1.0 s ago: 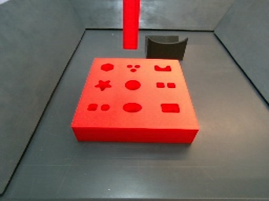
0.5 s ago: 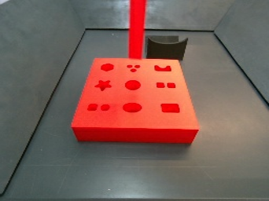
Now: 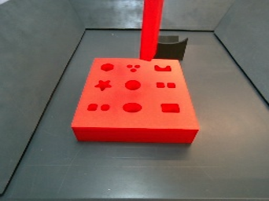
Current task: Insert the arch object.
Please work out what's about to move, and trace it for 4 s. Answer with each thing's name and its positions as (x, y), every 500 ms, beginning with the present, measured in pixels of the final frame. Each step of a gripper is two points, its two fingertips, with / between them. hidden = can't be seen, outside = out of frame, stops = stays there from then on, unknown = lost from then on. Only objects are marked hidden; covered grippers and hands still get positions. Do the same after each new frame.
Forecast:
red arch peg: (151, 24) (160, 22) (165, 25) (168, 29) (172, 29) (171, 33) (171, 38) (168, 44) (165, 49)
robot gripper: outside outside (178, 4)/(169, 2) (177, 8)/(173, 5) (180, 10)/(178, 6) (177, 14)/(176, 10) (177, 21)/(176, 16) (174, 28)/(173, 23) (170, 35)/(169, 30)

